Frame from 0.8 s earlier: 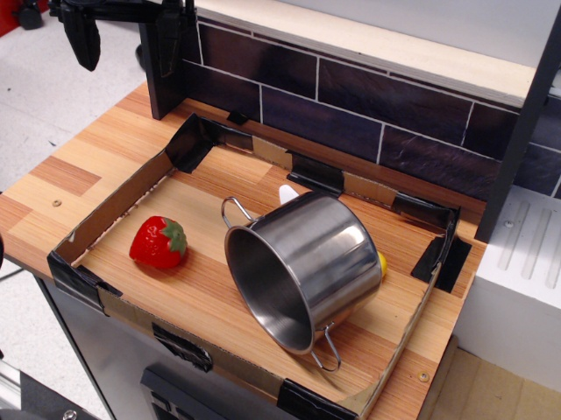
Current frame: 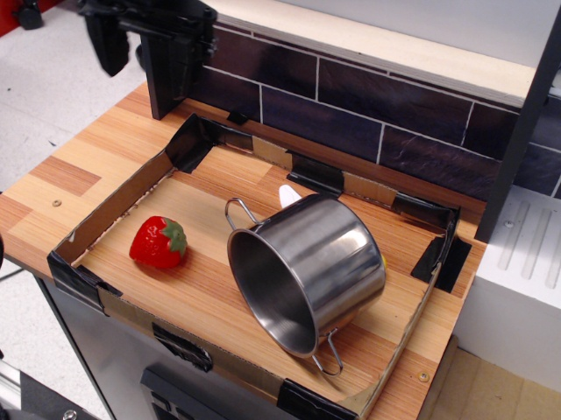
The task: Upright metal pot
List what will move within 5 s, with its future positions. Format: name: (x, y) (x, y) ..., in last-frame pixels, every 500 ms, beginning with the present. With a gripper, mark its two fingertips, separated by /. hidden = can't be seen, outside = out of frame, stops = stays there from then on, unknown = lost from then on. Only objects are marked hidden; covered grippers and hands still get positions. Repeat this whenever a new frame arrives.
stainless steel pot: (306, 275) (303, 272) (304, 274) (305, 274) (303, 273) (307, 276) (322, 292) (305, 263) (289, 250) (270, 240) (265, 255)
black robot gripper: (112, 74)/(178, 95) (130, 95)/(174, 150) (160, 140)/(153, 220) (199, 172)/(185, 257) (247, 190)/(235, 273) (280, 215)/(266, 281) (280, 256)/(266, 279) (244, 229)/(247, 249) (216, 218)/(228, 234) (191, 215)/(208, 228) (184, 238)/(202, 250)

